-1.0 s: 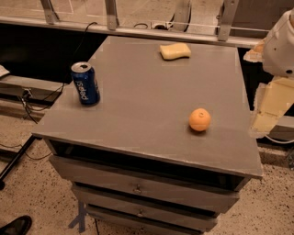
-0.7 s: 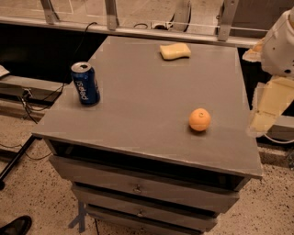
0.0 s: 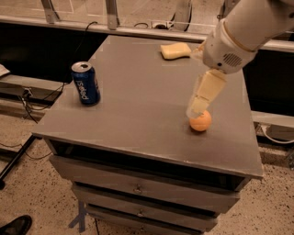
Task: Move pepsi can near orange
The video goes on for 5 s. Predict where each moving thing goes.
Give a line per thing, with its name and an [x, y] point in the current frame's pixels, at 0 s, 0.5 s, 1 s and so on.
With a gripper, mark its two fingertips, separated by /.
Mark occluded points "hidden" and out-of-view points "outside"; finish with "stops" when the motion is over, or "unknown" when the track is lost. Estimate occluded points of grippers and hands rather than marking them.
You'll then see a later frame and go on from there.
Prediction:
blue Pepsi can: [86, 84] [86, 84] [86, 84] [86, 84] [86, 84] [86, 84] [86, 84] [91, 80] [105, 70] [129, 59] [147, 56]
robot gripper: [192, 114]/[192, 55] [158, 107]/[162, 55] [150, 104]/[156, 53] [133, 100]/[142, 53] [107, 97]/[119, 55] [88, 94]/[101, 59] [81, 90]/[93, 64] [82, 84]/[92, 64] [96, 73]/[106, 54] [120, 63]/[131, 43] [139, 59]/[150, 39]

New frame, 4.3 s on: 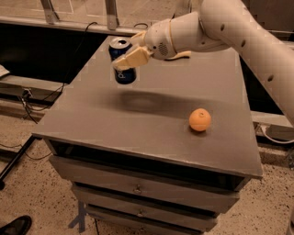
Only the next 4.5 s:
blue Pepsi can: [123, 61] [141, 57] [159, 54] [179, 53] [198, 64] [211, 75] [210, 82] [210, 84] stops
robot gripper: [114, 65]/[125, 44] [132, 61]/[144, 40] [151, 57]/[163, 37] [171, 56]/[184, 37] [190, 66]/[204, 48] [203, 78]/[217, 61] [204, 84]/[217, 67] [202, 86]/[216, 70] [202, 87]/[215, 72] [209, 93]/[225, 59]

